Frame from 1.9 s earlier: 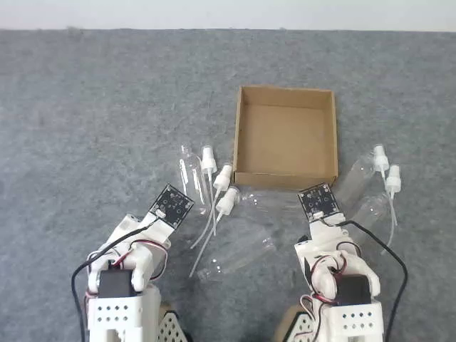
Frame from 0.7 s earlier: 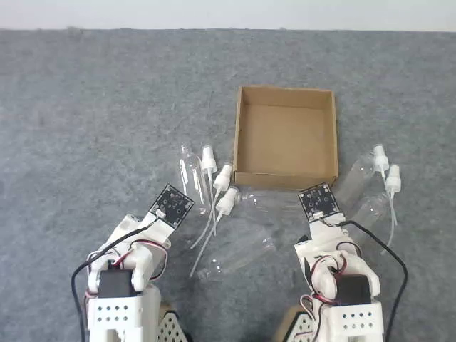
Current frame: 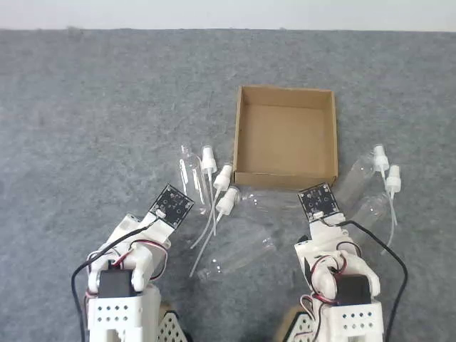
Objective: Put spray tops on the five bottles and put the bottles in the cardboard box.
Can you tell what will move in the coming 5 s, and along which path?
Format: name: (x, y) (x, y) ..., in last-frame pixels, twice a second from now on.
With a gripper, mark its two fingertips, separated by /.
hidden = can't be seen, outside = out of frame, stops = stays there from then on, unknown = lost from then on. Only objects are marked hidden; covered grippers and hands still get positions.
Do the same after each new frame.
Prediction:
left gripper: (145, 227)/(150, 230) (145, 227)/(150, 230) (145, 227)/(150, 230) (144, 197)/(151, 200) (142, 191)/(149, 194) (140, 199)/(147, 201) (140, 201)/(147, 203) stops
right gripper: (306, 236)/(313, 234) (306, 236)/(313, 234) (306, 236)/(313, 234) (306, 232)/(313, 229) (306, 224)/(313, 222) (308, 214)/(316, 212) (313, 203)/(320, 200) (318, 202)/(326, 200) (342, 185)/(357, 184) (350, 190)/(375, 193) (349, 199)/(380, 207)

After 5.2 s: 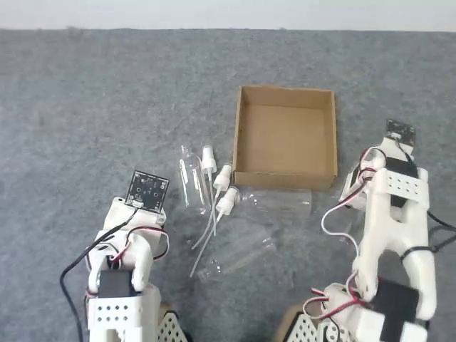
clear plastic bottle: (362, 219) (362, 219) (372, 216) hidden hidden hidden hidden (426, 212) stops
right gripper: (348, 202)/(380, 212) (349, 204)/(380, 215) (375, 199)/(398, 204) (395, 204)/(416, 206) (414, 209)/(435, 207) (420, 205)/(440, 201) (403, 188)/(424, 184) (391, 172)/(412, 170) (388, 171)/(410, 172) (383, 180)/(401, 179) (378, 166)/(392, 165)

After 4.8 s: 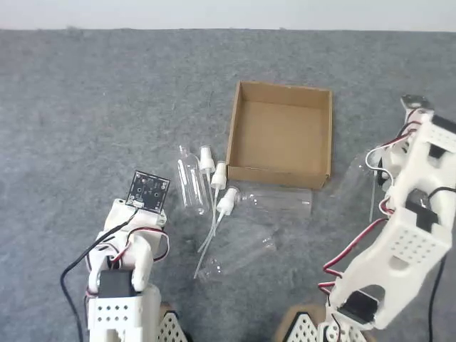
white spray top: hidden hidden (265, 170) (229, 181) (213, 181) (214, 174) stops
right gripper: (383, 182)/(398, 180) (370, 142)/(383, 141) (253, 148)/(265, 143) (218, 161)/(230, 157) (198, 167)/(217, 163) (211, 161)/(234, 155) (287, 156)/(310, 153) (373, 156)/(395, 158) (368, 156)/(388, 157) (364, 157)/(385, 158) (373, 158)/(386, 159)

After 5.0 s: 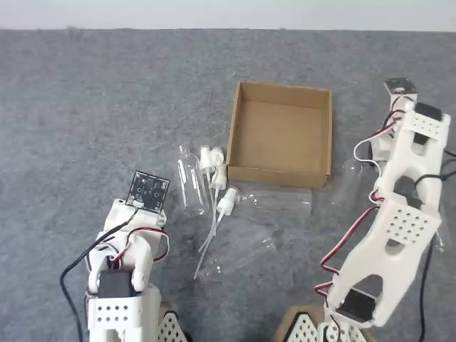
cardboard box: (280, 135) (280, 135) (280, 135) (280, 135) (280, 135) (280, 135) (280, 135) (280, 135) (289, 133) stops
white spray top: hidden hidden hidden hidden (241, 164) (233, 165) (223, 165) (212, 185) stops
left gripper: (140, 205)/(147, 207) (140, 206)/(147, 208) (140, 207)/(147, 209) (134, 208)/(142, 210) (129, 212)/(137, 213) (129, 213)/(136, 214) (129, 213)/(136, 214) (129, 213)/(136, 214) (129, 213)/(136, 214) (129, 210)/(136, 211) (128, 207)/(135, 208)
right gripper: (373, 158)/(386, 159) (371, 139)/(384, 140) (343, 129)/(356, 128) (269, 139)/(281, 135) (226, 146)/(238, 140) (219, 147)/(231, 143) (213, 147)/(225, 144) (201, 170)/(213, 167) (198, 172)/(221, 167) (229, 159)/(252, 154) (259, 147)/(283, 141)

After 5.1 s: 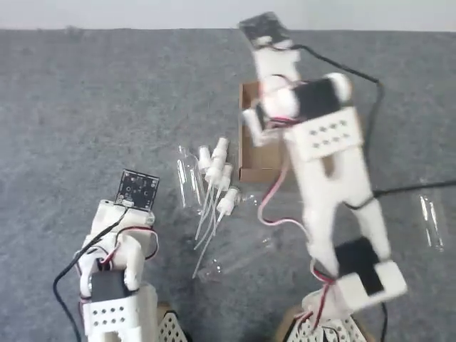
white spray top: (210, 186) (210, 186) (210, 186) (210, 186) (210, 186) (201, 185) (174, 182) (144, 193) (130, 194) hidden (150, 197)
left gripper: (128, 206)/(135, 207) (159, 184)/(172, 188) (189, 162)/(209, 170) (202, 162)/(222, 171) (199, 167)/(219, 173) (199, 167)/(212, 172) (173, 161)/(186, 164) (140, 173)/(153, 175) (126, 176)/(139, 177) (128, 175)/(141, 176) (143, 178)/(156, 180)
right gripper: (265, 145)/(289, 138) (341, 181)/(364, 175) (417, 217)/(440, 212) (421, 232)/(445, 228) (419, 232)/(442, 228) (419, 232)/(442, 228) (419, 232)/(442, 228) (420, 223)/(447, 219) (417, 208)/(450, 204) (404, 204)/(442, 202) (394, 199)/(436, 200)

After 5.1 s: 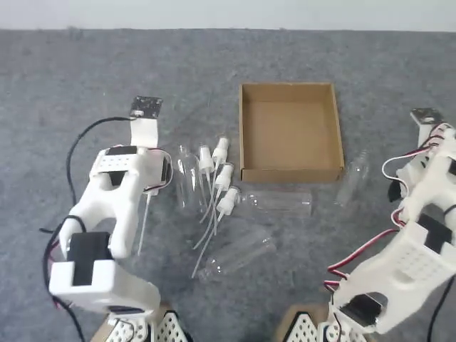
clear plastic bottle: hidden hidden hidden hidden hidden hidden hidden hidden (286, 191) (268, 199) (239, 213)
white spray top: (150, 197) (150, 199) (144, 203) (138, 207) (137, 209) (137, 206) (138, 200) (139, 192) (140, 183) (132, 164) (119, 137)
left gripper: (147, 179)/(160, 181) (147, 181)/(160, 183) (140, 183)/(153, 185) (133, 185)/(147, 186) (131, 187)/(145, 189) (131, 183)/(144, 184) (130, 176)/(144, 177) (131, 164)/(145, 165) (131, 153)/(147, 153) (119, 131)/(137, 129) (99, 102)/(120, 97)
right gripper: (393, 198)/(435, 199) (393, 199)/(435, 199) (397, 201)/(436, 199) (400, 204)/(436, 199) (399, 207)/(434, 199) (406, 196)/(437, 188) (412, 178)/(439, 170) (356, 183)/(381, 173) (299, 188)/(323, 176) (253, 194)/(274, 180) (214, 200)/(233, 185)

